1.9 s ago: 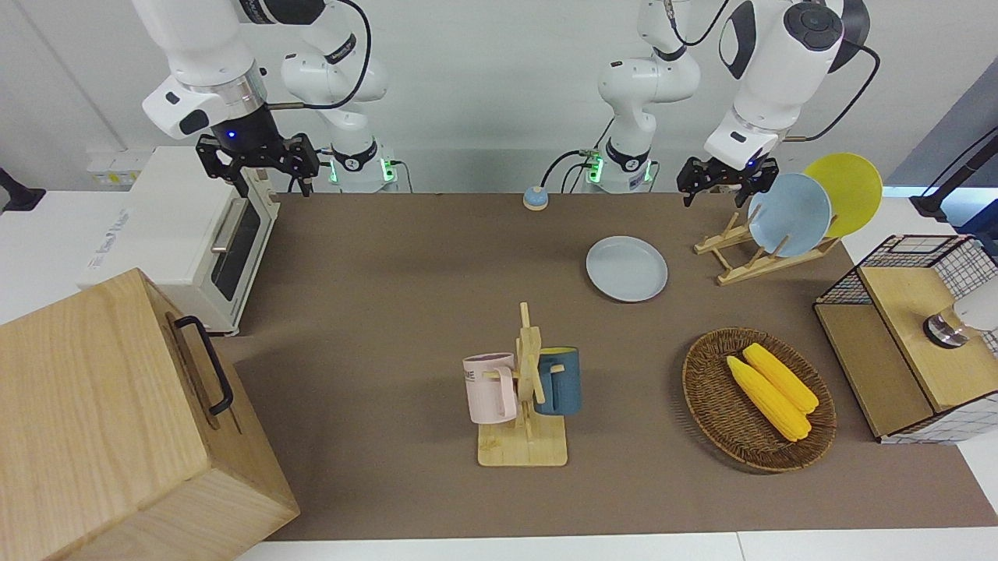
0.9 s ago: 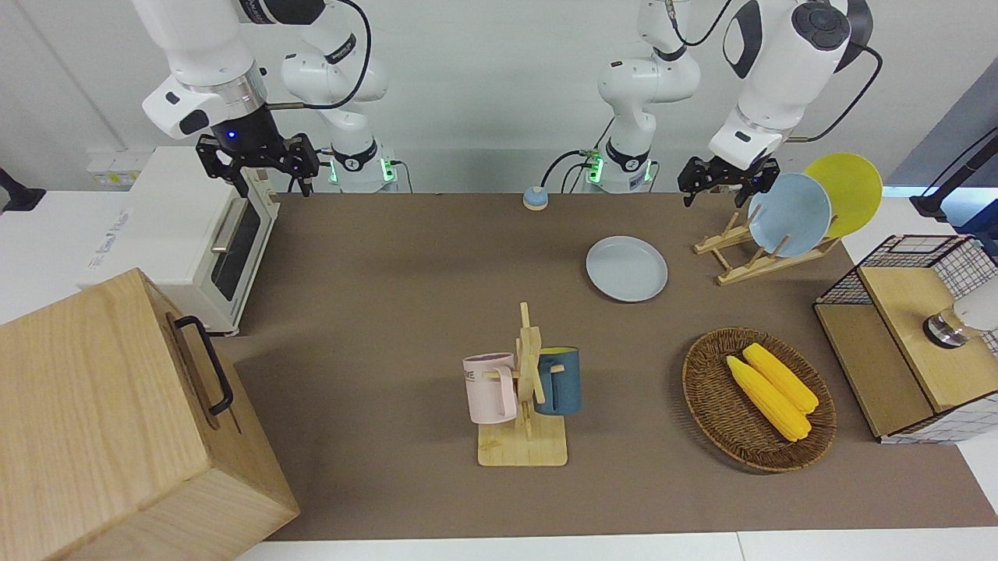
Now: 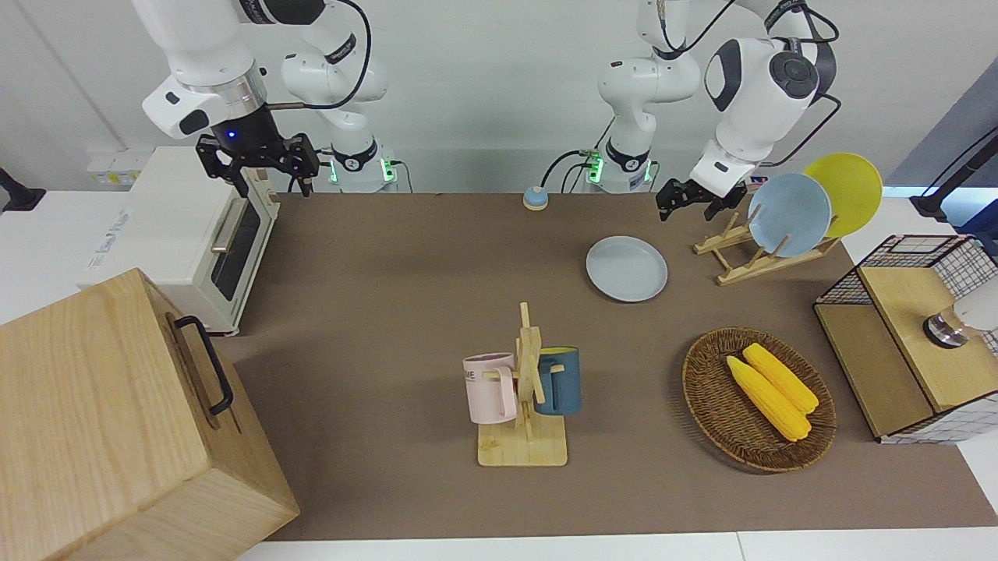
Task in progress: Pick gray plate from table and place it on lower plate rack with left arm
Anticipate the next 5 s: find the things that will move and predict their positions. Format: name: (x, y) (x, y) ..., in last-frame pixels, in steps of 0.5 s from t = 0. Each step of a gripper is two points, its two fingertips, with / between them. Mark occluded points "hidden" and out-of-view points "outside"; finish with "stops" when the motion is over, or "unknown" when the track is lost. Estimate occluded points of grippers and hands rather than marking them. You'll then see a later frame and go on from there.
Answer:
gray plate: (627, 268) (627, 268) (627, 268) (627, 268) (627, 268) (626, 268) (625, 267) (623, 267) (623, 263) (626, 252) (633, 231)
robot's left gripper: (665, 217)/(706, 216) (654, 228)/(693, 226) (648, 238)/(685, 235) (646, 245)/(682, 243) (641, 259)/(676, 256) (641, 261)/(673, 258) (652, 263)/(660, 263) (656, 263)/(657, 263) (657, 257)/(658, 257) (666, 235)/(666, 235) (681, 206)/(682, 206)

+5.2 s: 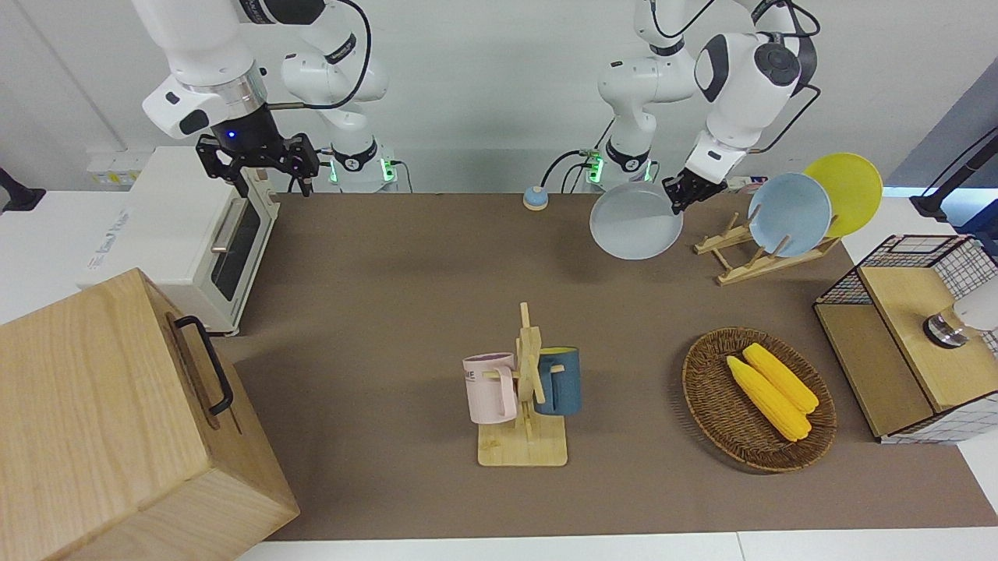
gray plate: (636, 221) (686, 192) (715, 180) (732, 177) (742, 185) (743, 198) (743, 210) (744, 221) (743, 228) stops
robot's left gripper: (692, 194)/(693, 194) (735, 167)/(736, 167) (768, 151)/(769, 151) (785, 144)/(785, 144) (779, 154)/(780, 154) (773, 166)/(774, 166) (774, 174)/(774, 174) (770, 187)/(770, 187) (766, 197)/(766, 197) (764, 201)/(764, 201) (760, 208)/(773, 196)

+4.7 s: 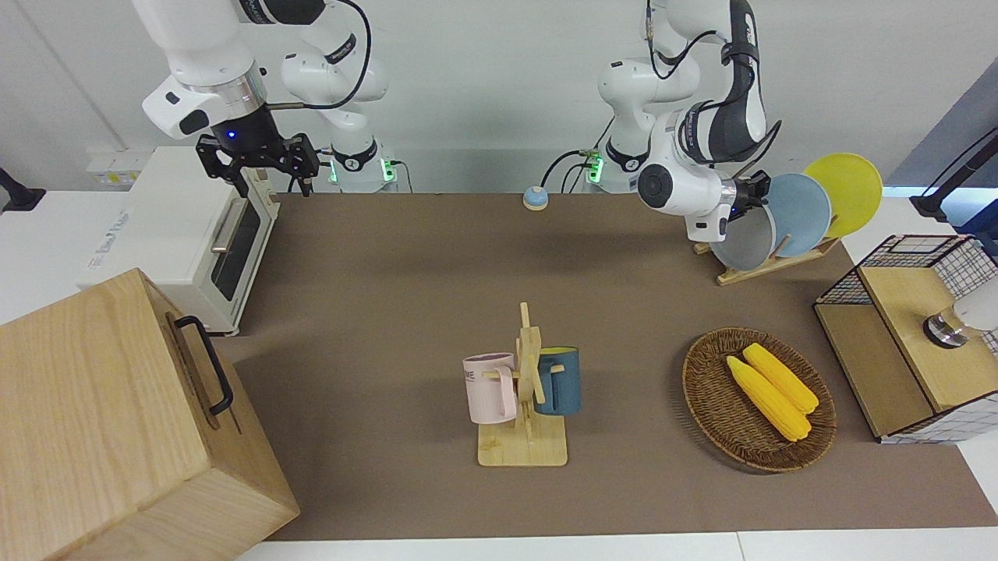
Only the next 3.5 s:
robot's left gripper: (765, 202)/(765, 201) (759, 209)/(775, 195) (751, 217)/(784, 185) (746, 219)/(780, 186) (719, 217)/(758, 187) (677, 211)/(721, 194) (662, 207)/(711, 206) (658, 206)/(706, 206)

